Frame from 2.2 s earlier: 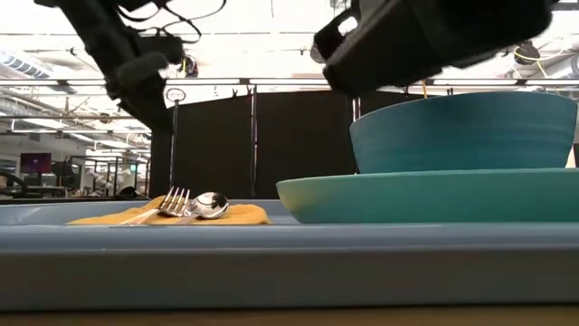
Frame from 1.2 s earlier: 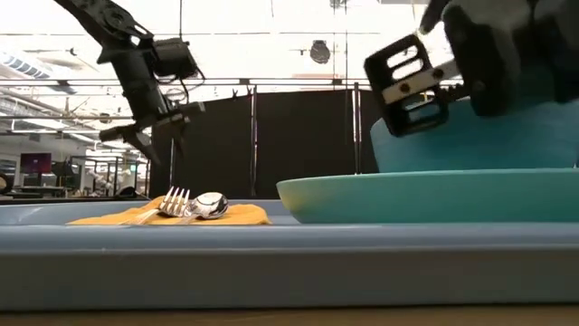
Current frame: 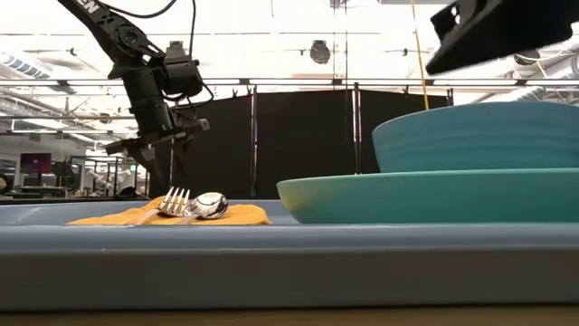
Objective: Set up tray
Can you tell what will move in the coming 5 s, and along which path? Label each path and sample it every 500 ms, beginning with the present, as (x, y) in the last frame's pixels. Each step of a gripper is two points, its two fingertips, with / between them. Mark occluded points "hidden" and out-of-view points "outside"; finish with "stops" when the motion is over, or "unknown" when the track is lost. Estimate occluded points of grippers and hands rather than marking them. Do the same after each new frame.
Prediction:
blue bowl: (481, 151) (481, 151) (481, 151) (479, 149) (477, 143) (476, 140) (476, 140) (476, 140) (474, 139) (472, 136) (470, 135)
robot's left gripper: (163, 183)/(184, 177) (162, 183)/(184, 178) (162, 183)/(184, 177) (163, 183)/(184, 178) (163, 183)/(184, 178) (163, 183)/(184, 178) (163, 183)/(184, 178) (163, 182)/(184, 178) (163, 182)/(184, 178) (162, 183)/(182, 178) (144, 185)/(167, 183)
robot's right gripper: (423, 83)/(423, 83) (448, 130)/(448, 130) (444, 131)/(444, 131) (443, 118)/(443, 118) (431, 141)/(431, 141) (415, 106)/(415, 106) (406, 81)/(405, 81) (408, 116)/(408, 116) (421, 143)/(421, 143) (376, 105)/(376, 105) outside

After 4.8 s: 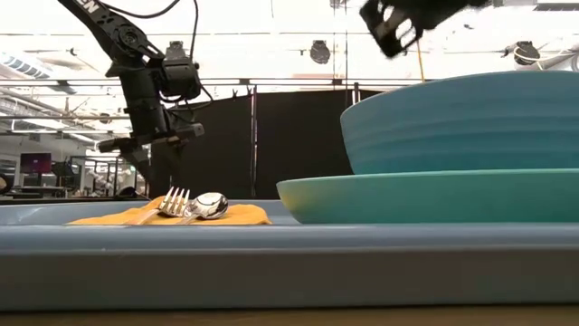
knife with yellow handle: hidden hidden hidden hidden hidden hidden (183, 185) (206, 166) hidden hidden hidden
robot's left gripper: (153, 184)/(175, 181) (143, 192)/(166, 191) (139, 214)/(163, 215) (138, 212)/(155, 214) (142, 213)/(152, 214) (142, 208)/(146, 209) (154, 195)/(158, 195) (196, 158)/(200, 156) (188, 105)/(191, 101) outside outside
robot's right gripper: (378, 11)/(374, 15) outside outside outside outside outside outside outside outside outside outside

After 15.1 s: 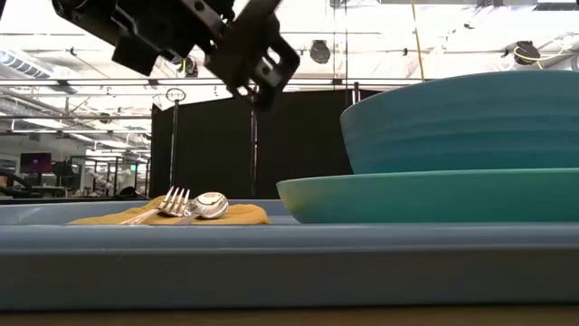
knife with yellow handle: hidden hidden hidden hidden hidden (243, 16) (221, 44) (204, 95) (225, 152) (239, 180) (245, 193)
robot's left gripper: (281, 5)/outside (271, 73)/outside (308, 105)/(241, 20) (221, 68)/(192, 20) (175, 60)/(149, 21) (156, 110)/(147, 88) (157, 116)/(155, 101) (157, 117)/(156, 101) (155, 125)/(155, 108) (153, 131)/(153, 115) (153, 131)/(153, 115)
robot's right gripper: outside outside outside outside outside outside outside (191, 49)/(191, 49) (206, 121)/(206, 121) (224, 150)/(224, 150) (234, 164)/(234, 164)

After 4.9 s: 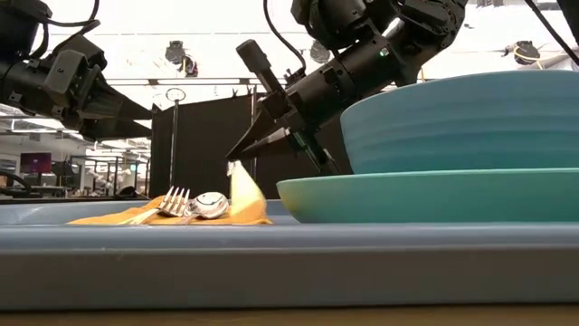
blue bowl: (470, 135) (482, 130) stops
knife with yellow handle: (245, 192) (245, 197) (245, 198) (245, 199) (247, 201) (248, 203) (247, 208) (246, 216) stops
robot's left gripper: (153, 131)/(153, 115) (153, 131)/(153, 115) (153, 131)/(153, 116) (153, 131)/(153, 116) (153, 132)/(153, 116) (153, 132)/(153, 116) (153, 132)/(153, 116) (153, 132)/(153, 116) (153, 132)/(153, 116) (153, 133)/(153, 116) (158, 119)/(149, 95)
robot's right gripper: (233, 164)/(233, 164) (240, 174)/(240, 174) (241, 175)/(241, 175) (239, 173)/(240, 173) (237, 170)/(241, 175) (233, 166)/(243, 180) (228, 159)/(244, 181) (227, 156)/(248, 184) (203, 101)/(219, 133) (183, 47)/(193, 79) outside

